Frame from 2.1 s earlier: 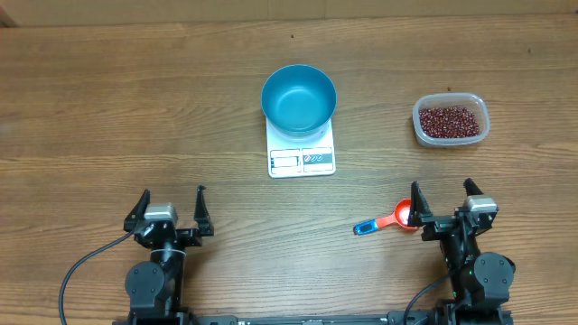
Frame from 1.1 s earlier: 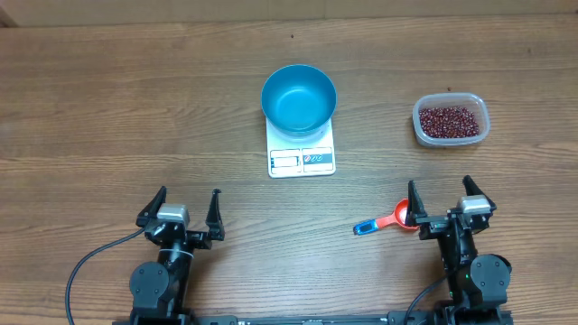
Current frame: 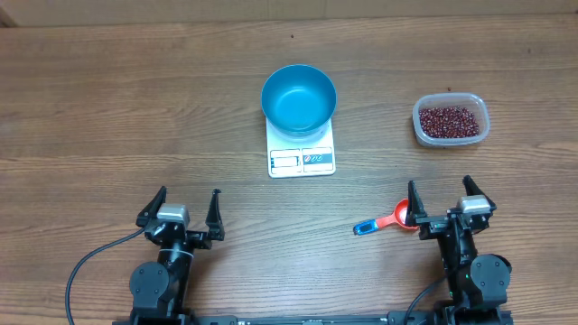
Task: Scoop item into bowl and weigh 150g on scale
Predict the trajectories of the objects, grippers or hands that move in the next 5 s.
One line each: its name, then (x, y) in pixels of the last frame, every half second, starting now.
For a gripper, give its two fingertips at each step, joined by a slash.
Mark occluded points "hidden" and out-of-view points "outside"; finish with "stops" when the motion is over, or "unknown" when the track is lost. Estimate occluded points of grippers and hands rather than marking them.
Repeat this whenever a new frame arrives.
robot's left gripper: (166, 188)/(214, 192) (166, 188)/(214, 192) (166, 188)/(214, 192) (170, 187)/(217, 193) (176, 183)/(224, 192) (186, 144)/(235, 163) (232, 123)/(274, 151) (283, 135)/(319, 172) (326, 167)/(342, 183) (366, 186)/(381, 206) (392, 191)/(407, 214)
robot's right gripper: (413, 183)/(462, 177) (413, 183)/(462, 177) (413, 183)/(462, 177) (412, 183)/(462, 177) (413, 183)/(462, 177) (412, 183)/(461, 179) (441, 185)/(494, 186) (449, 148)/(506, 158) (475, 111)/(525, 130) (488, 103)/(526, 123) (486, 106)/(524, 125)

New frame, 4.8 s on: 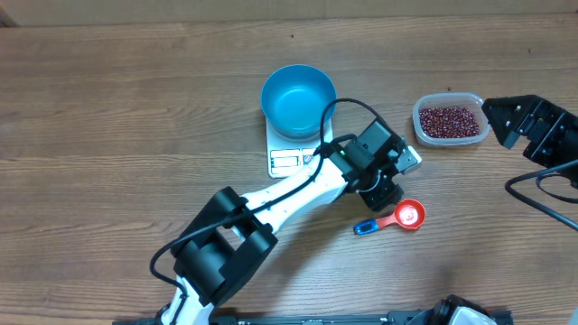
red scoop with blue handle: (393, 218) (393, 218) (393, 218) (392, 218) (393, 179) (335, 123) (282, 98) (285, 95) (288, 92) stops
robot's left gripper: (384, 180)/(399, 201) (397, 193)/(410, 215) (401, 198)/(407, 209) (408, 206)/(408, 206) (397, 153)/(397, 154) (315, 103)/(315, 103) (266, 94)/(266, 93) (270, 102)/(270, 101) (277, 104)/(277, 104) stops
robot's right gripper: (486, 106)/(525, 125) (486, 108)/(524, 127) (487, 111)/(526, 132) (487, 111)/(527, 132) (486, 112)/(526, 133) (434, 110)/(461, 121) (348, 112)/(365, 110) (357, 84)/(376, 91) (317, 84)/(337, 89) (303, 95)/(314, 97) (298, 98)/(306, 99)

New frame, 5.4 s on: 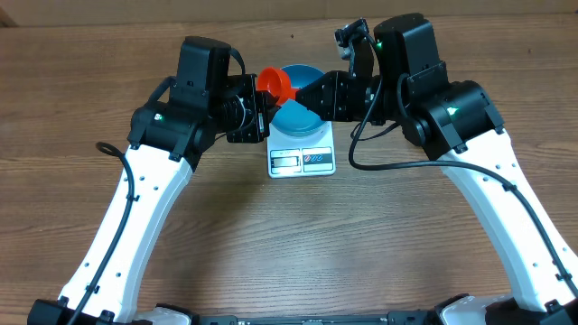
red scoop with blue handle: (287, 90) (335, 88) (381, 89) (420, 98) (460, 107) (468, 110) stops
robot's left gripper: (277, 104)/(277, 103) (276, 118)/(278, 89) (256, 103)/(283, 90) (284, 104)/(324, 113) (300, 132)/(315, 136) (310, 150)/(310, 150) (309, 154)/(309, 154) stops
robot's right gripper: (301, 97)/(302, 98) (311, 100)/(311, 100) (398, 90)/(398, 90) (480, 114)/(480, 114) (474, 116)/(474, 116) stops

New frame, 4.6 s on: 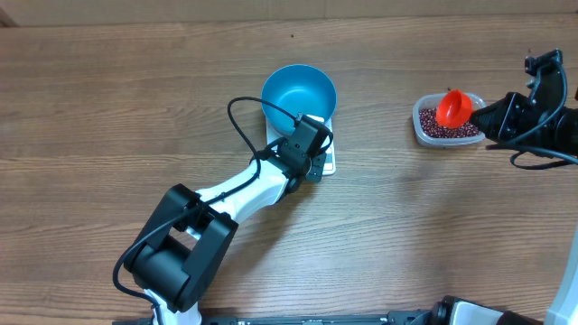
robot's left gripper: (308, 156)/(308, 156) (308, 156)/(309, 156) (310, 157)/(310, 158) (309, 161)/(309, 161) (286, 145)/(293, 149) (251, 128)/(286, 155) (252, 130)/(290, 159) (252, 130)/(290, 159) (252, 130)/(290, 158) (251, 133)/(292, 156) (255, 133)/(294, 160)

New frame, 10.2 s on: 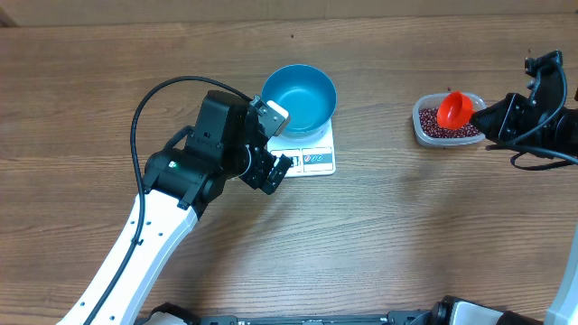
red scoop with blue handle: (467, 114) (467, 114) (467, 114) (467, 115) (467, 115) (469, 115) (478, 113) (495, 109) (491, 108) (478, 116) (470, 119)
robot's right gripper: (474, 121)/(474, 121) (474, 121)/(474, 121) (474, 121)/(474, 121) (474, 122)/(474, 122) (474, 122)/(474, 122) (473, 124)/(473, 124) (490, 103)/(490, 103) (496, 111)/(496, 111) (491, 106)/(491, 106) (476, 122)/(476, 122) (456, 124)/(456, 124)

